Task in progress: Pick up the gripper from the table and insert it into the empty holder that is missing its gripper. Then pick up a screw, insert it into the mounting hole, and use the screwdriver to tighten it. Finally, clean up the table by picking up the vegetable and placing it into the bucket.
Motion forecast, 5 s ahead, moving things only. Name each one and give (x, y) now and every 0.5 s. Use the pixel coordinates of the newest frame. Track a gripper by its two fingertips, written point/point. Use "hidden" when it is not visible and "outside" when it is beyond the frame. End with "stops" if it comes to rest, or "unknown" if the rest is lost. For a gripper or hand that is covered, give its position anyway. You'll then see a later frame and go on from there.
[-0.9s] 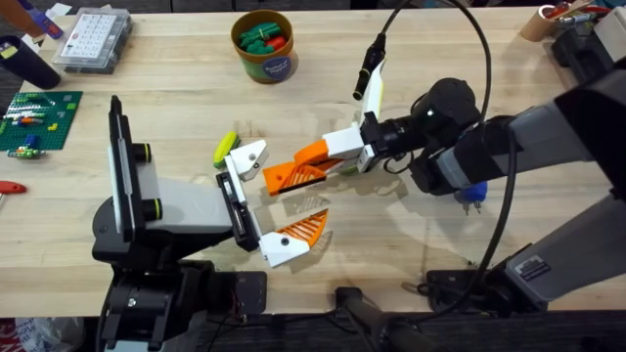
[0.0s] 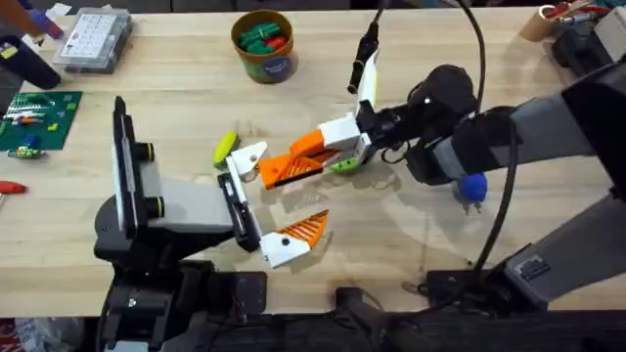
orange gripper finger: (288, 170) (288, 170) (288, 170) (288, 170) (287, 169) (282, 167) (276, 163) (272, 159) stops
robot's right gripper: (294, 155)/(294, 155) (294, 156)/(294, 156) (294, 155)/(294, 155) (294, 154)/(294, 154) (293, 152)/(293, 152) (289, 147)/(289, 147) (280, 148)/(280, 148) (271, 143)/(271, 143) stops

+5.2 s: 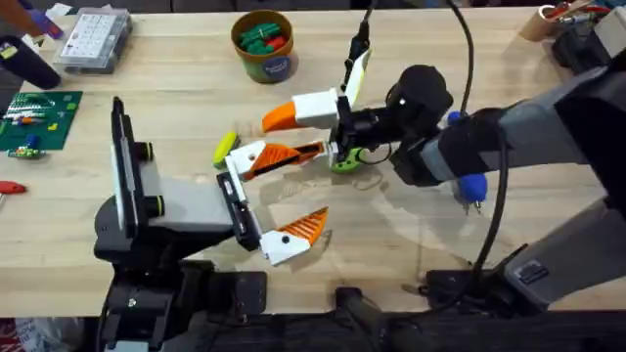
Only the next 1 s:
robot's right gripper: (265, 126)/(273, 154) (266, 122)/(274, 151) (300, 94)/(306, 116)

